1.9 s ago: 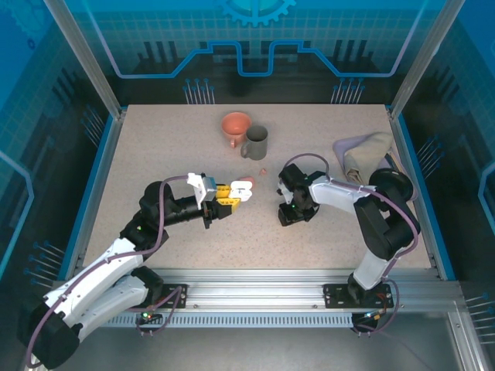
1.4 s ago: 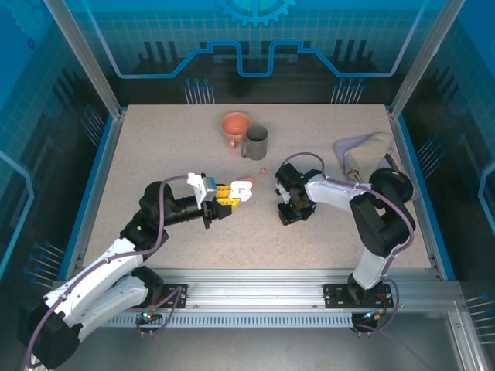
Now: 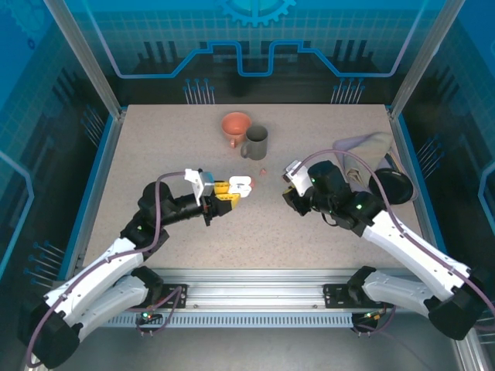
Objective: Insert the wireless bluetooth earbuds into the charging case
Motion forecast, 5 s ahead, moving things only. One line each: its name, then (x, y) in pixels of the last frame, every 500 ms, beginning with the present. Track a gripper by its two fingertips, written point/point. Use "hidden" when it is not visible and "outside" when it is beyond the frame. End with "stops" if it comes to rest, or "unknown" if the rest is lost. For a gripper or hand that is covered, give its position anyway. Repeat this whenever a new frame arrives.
robot's right gripper: (286, 193)/(290, 189) (271, 177)/(275, 171) (256, 184)/(259, 177) (253, 184)/(255, 177) (252, 185)/(254, 178) (251, 187)/(253, 180) (250, 189)/(252, 182) (248, 193)/(251, 183) (255, 189)/(263, 169) (267, 195)/(278, 162) (252, 207)/(254, 173)

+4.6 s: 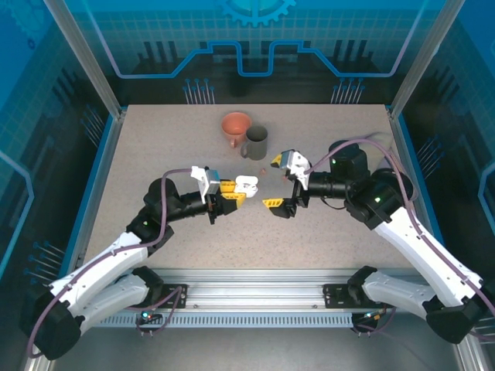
white charging case: (246, 186) (246, 185) (246, 188) (246, 190) (246, 192) (247, 195) (247, 195) (247, 196) (249, 196) (259, 194) (269, 196)
robot's left gripper: (243, 189)/(245, 194) (243, 187)/(245, 193) (244, 190)/(245, 196) (243, 190)/(245, 196) (243, 192)/(245, 197) (244, 194)/(245, 200) (244, 195)/(246, 201) (244, 195)/(246, 201) (244, 196)/(246, 202) (236, 183)/(244, 206) (217, 172)/(235, 198)
robot's right gripper: (265, 200)/(272, 166) (250, 211)/(251, 176) (250, 212)/(251, 181) (256, 212)/(259, 180) (259, 208)/(259, 187) (253, 202)/(253, 189) (252, 201)/(252, 191) (252, 202)/(252, 192) (253, 200)/(253, 194) (266, 194)/(267, 189) (272, 198)/(274, 196)

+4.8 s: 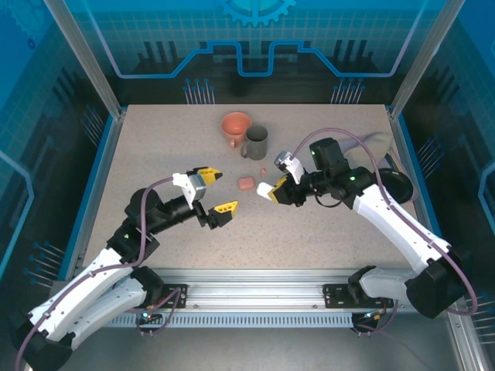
white charging case: (268, 192) (272, 203) (278, 211) stops
robot's left gripper: (222, 174)/(237, 201) (215, 172)/(235, 197) (212, 171)/(233, 194) (211, 172)/(232, 193) (208, 172)/(230, 192) (190, 173)/(217, 182) (181, 177)/(209, 181) (179, 179)/(207, 182) (183, 180)/(211, 184) stops
robot's right gripper: (271, 194)/(273, 190) (274, 204)/(277, 203) (279, 212)/(283, 211) (280, 213)/(287, 212) (282, 209)/(293, 207) (274, 195)/(290, 183) (249, 188)/(255, 164) (248, 191)/(245, 167) (251, 194)/(248, 175) (250, 193)/(248, 177) (248, 190)/(247, 178)

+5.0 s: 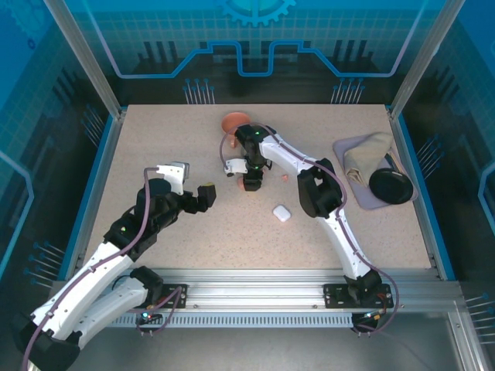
robot's left gripper: (184, 180)/(211, 185) (183, 180)/(211, 184) (182, 183)/(206, 180) (211, 189)/(223, 183) (234, 187)/(244, 184) (241, 188)/(250, 186) (241, 187)/(248, 185) (243, 186)/(248, 185) (246, 186)/(249, 186) (246, 183)/(248, 184) (243, 180)/(245, 184)
robot's right gripper: (248, 190)/(247, 178) (248, 189)/(247, 179) (250, 189)/(249, 178) (254, 188)/(254, 176) (251, 193)/(253, 180) (251, 193)/(253, 180) (250, 195)/(251, 182) (250, 195)/(251, 182) (250, 195)/(251, 182) (249, 197)/(253, 177) (265, 197)/(274, 166)

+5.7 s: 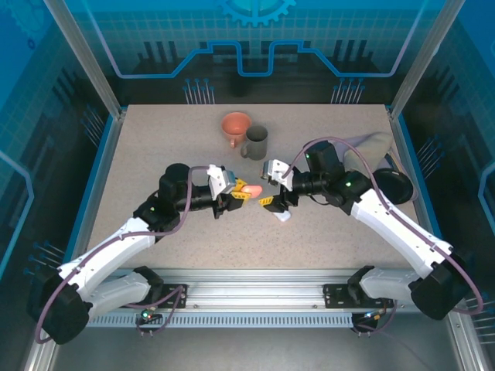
robot's left gripper: (248, 188)/(250, 194) (249, 190)/(250, 196) (249, 193)/(251, 201) (248, 192)/(251, 208) (249, 196)/(251, 205) stops
robot's right gripper: (260, 201)/(263, 179) (255, 200)/(255, 188) (256, 201)/(255, 193) (257, 201)/(256, 194) (257, 201)/(256, 194) (256, 202)/(256, 194) (256, 203)/(256, 190) (260, 208)/(262, 180) (256, 206)/(259, 181) (256, 202)/(260, 178) (258, 198)/(262, 175)

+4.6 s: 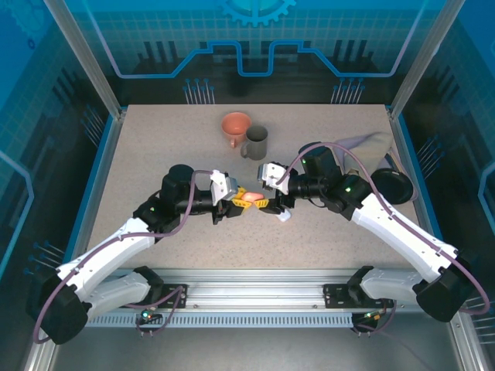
pink earbud: hidden hidden (263, 172) (263, 172) hidden hidden hidden hidden hidden (265, 182) hidden
robot's left gripper: (249, 198)/(250, 203) (249, 196)/(250, 201) (249, 197)/(250, 202) (243, 198)/(244, 203) stops
robot's right gripper: (256, 201)/(260, 177) (259, 196)/(263, 173) (268, 186)/(278, 161) (291, 171)/(314, 157) (279, 173)/(293, 170) (264, 169)/(274, 168) (261, 173)/(269, 173) (260, 172)/(267, 172) (259, 173)/(266, 173) (255, 180)/(262, 180) (259, 174)/(266, 175)

